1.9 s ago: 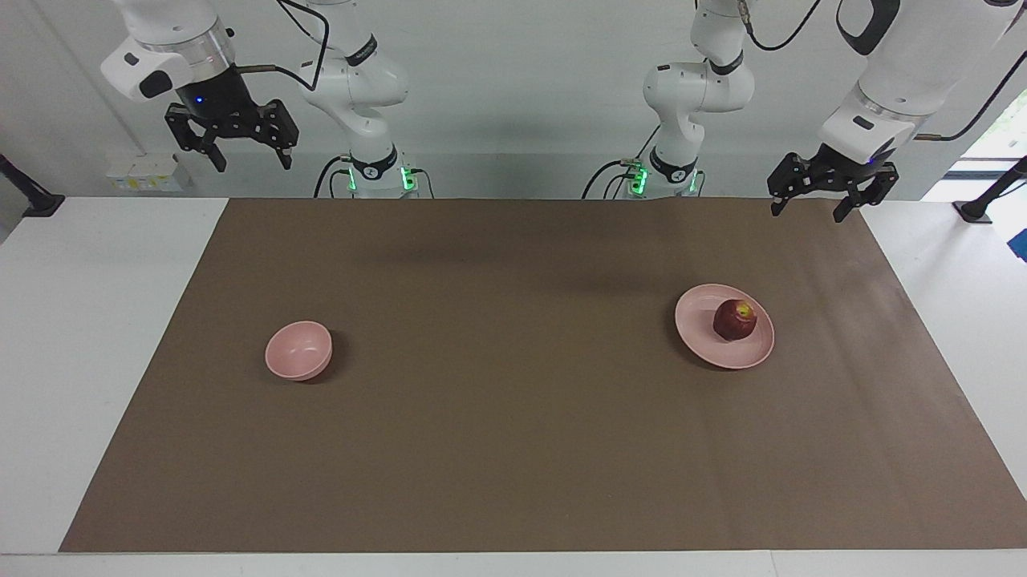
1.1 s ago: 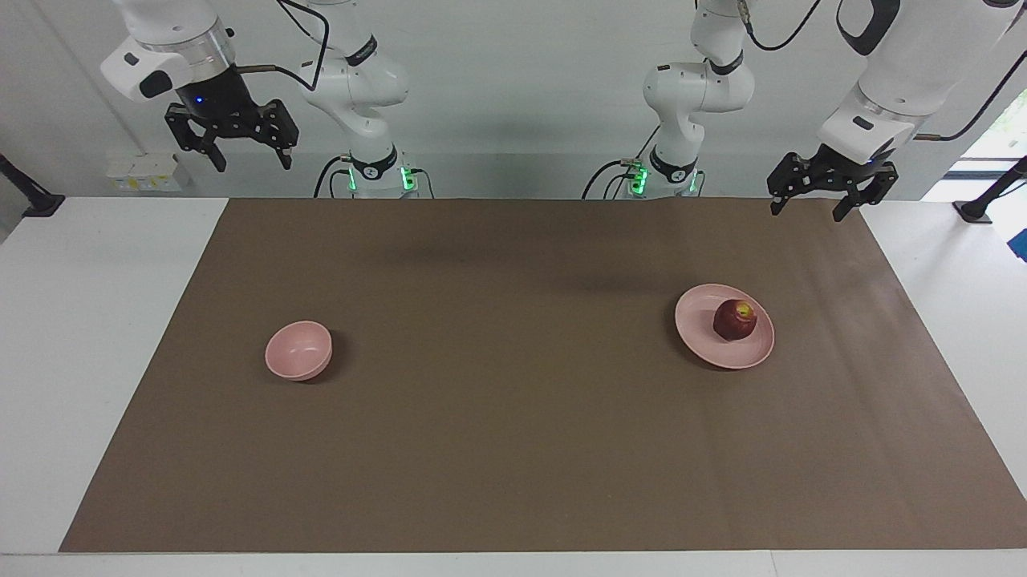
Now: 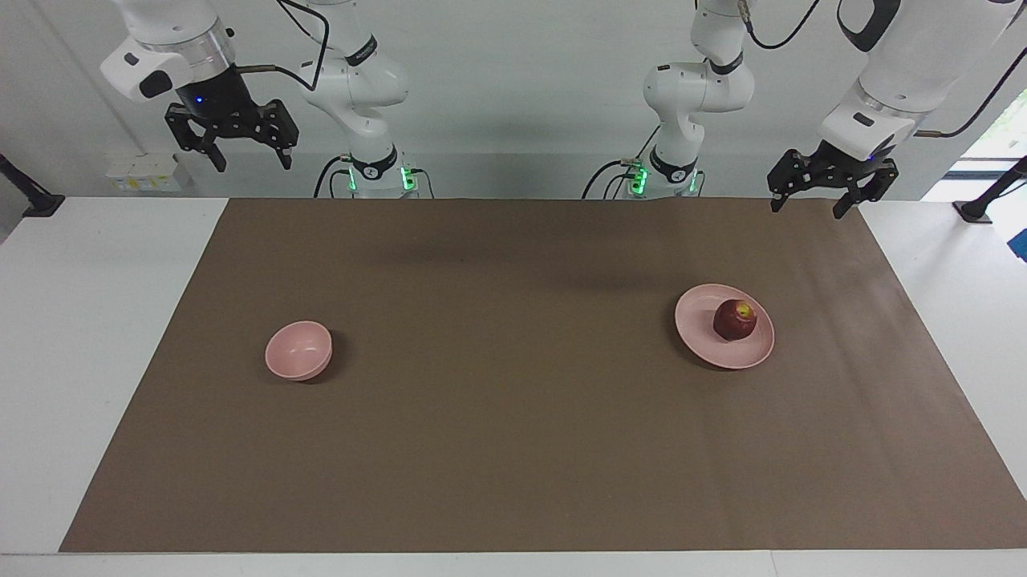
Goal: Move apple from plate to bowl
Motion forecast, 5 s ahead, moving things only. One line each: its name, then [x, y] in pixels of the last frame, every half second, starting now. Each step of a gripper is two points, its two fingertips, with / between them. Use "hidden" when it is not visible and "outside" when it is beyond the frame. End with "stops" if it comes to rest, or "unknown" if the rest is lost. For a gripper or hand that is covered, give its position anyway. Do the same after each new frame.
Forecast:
robot's left gripper: [778, 208]/[836, 213] [778, 207]/[836, 212] [778, 206]/[836, 212] [771, 212]/[827, 218] [753, 246]/[807, 252] [736, 277]/[785, 282] [716, 308]/[760, 312] [713, 322]/[756, 326] [717, 327]/[754, 331] [717, 323]/[752, 327] [722, 317]/[758, 322]

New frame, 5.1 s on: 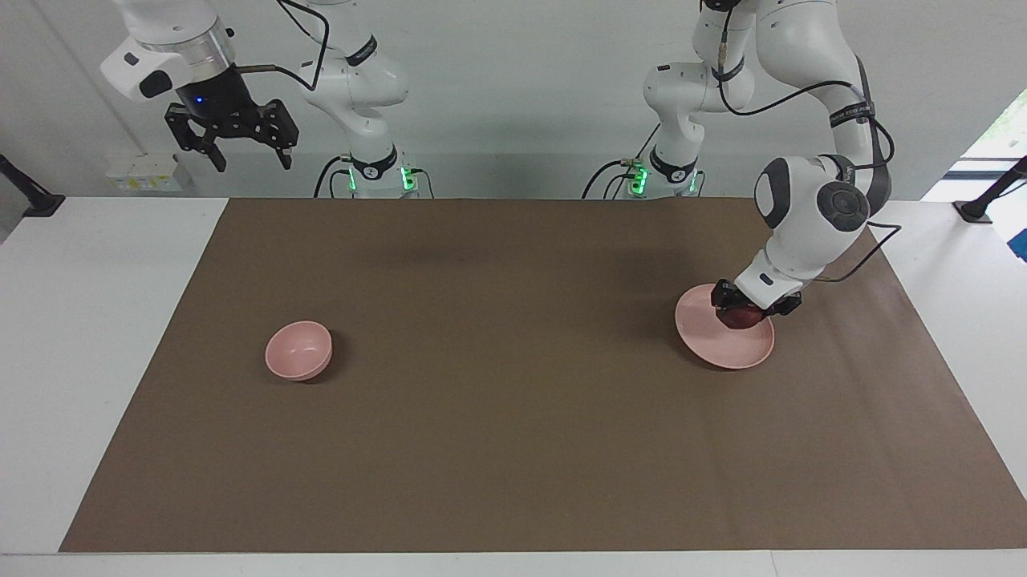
dark red apple: [740, 311] [684, 297] [620, 283] [591, 272] [560, 255] [527, 227] [497, 193] [469, 164] [435, 155] [419, 152] [415, 149]
robot's left gripper: [720, 315]/[757, 320] [664, 304]/[698, 302] [602, 292]/[629, 287] [578, 286]/[603, 275] [547, 268]/[571, 257] [511, 240]/[529, 223] [486, 211]/[502, 187] [457, 183]/[472, 155] [423, 174]/[436, 143] [407, 171]/[418, 140] [402, 165]/[413, 134]
robot's right gripper: [227, 167]/[287, 165] [227, 167]/[287, 165] [248, 175]/[305, 168] [315, 203]/[359, 184] [353, 202]/[385, 176] [388, 192]/[405, 161] [398, 194]/[411, 161] [404, 192]/[417, 158] [413, 187]/[425, 154] [418, 175]/[430, 143] [420, 170]/[432, 138]

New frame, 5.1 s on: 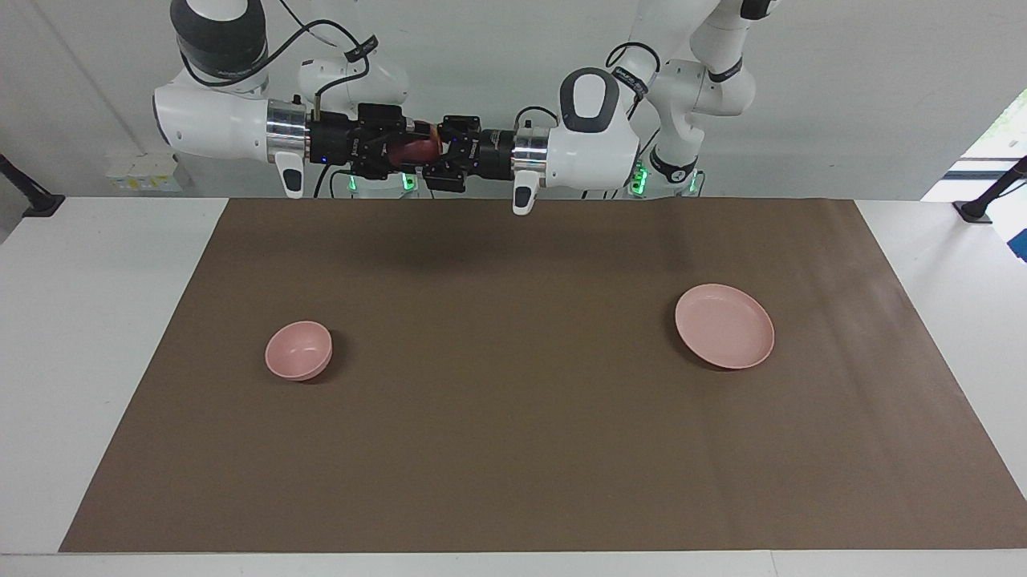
dark red apple: [414, 147] [414, 147] [412, 146] [410, 149] [394, 169] [354, 220] [311, 278] [295, 324] [294, 337] [297, 345] [297, 347]
robot's left gripper: [402, 164]/[413, 134] [402, 164]/[413, 133] [400, 162]/[412, 131] [401, 161]/[414, 129] [426, 150]/[448, 133] [477, 209]/[508, 201] [560, 253]/[604, 262] [651, 278]/[700, 284] [707, 269]/[759, 275] [717, 270]/[770, 275] [750, 266]/[803, 269]
robot's right gripper: [420, 167]/[431, 134] [419, 165]/[430, 132] [422, 163]/[432, 136] [421, 163]/[433, 138] [402, 180]/[421, 159] [348, 229]/[379, 216] [289, 297]/[331, 289] [269, 334]/[313, 326] [273, 346]/[316, 338] [276, 350]/[318, 343] [276, 353]/[318, 346]

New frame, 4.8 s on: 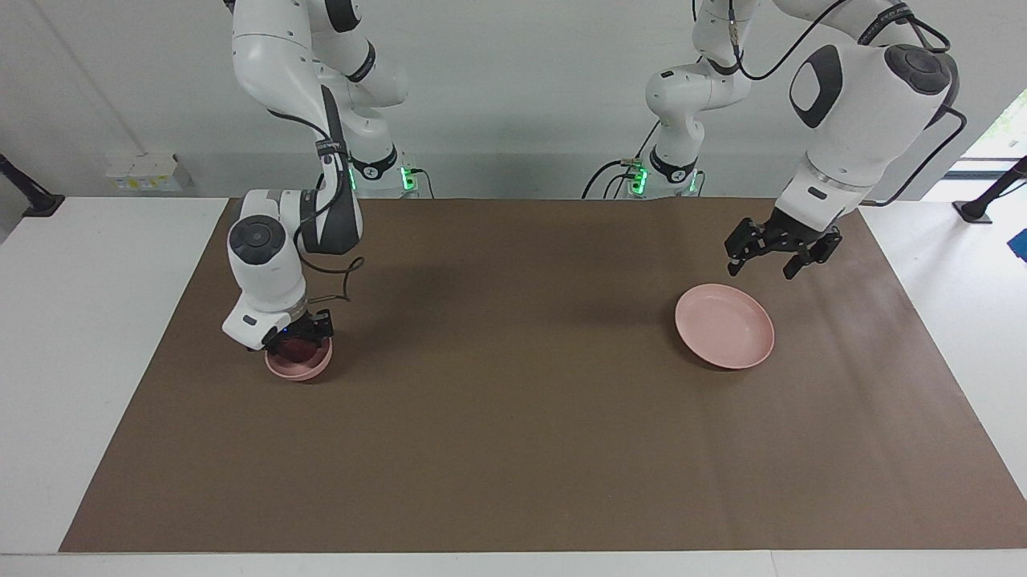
robot's left gripper: [735, 272]/[787, 275] [766, 243]/[820, 246] [777, 212]/[833, 214] [782, 207]/[837, 209] [785, 201]/[839, 202] [796, 194]/[851, 192] stops
robot's right gripper: [275, 352]/[317, 345] [277, 353]/[318, 346] [273, 353]/[321, 345] [266, 339]/[317, 333] [256, 257]/[310, 253] [265, 213]/[320, 211] [238, 172]/[298, 172] stops

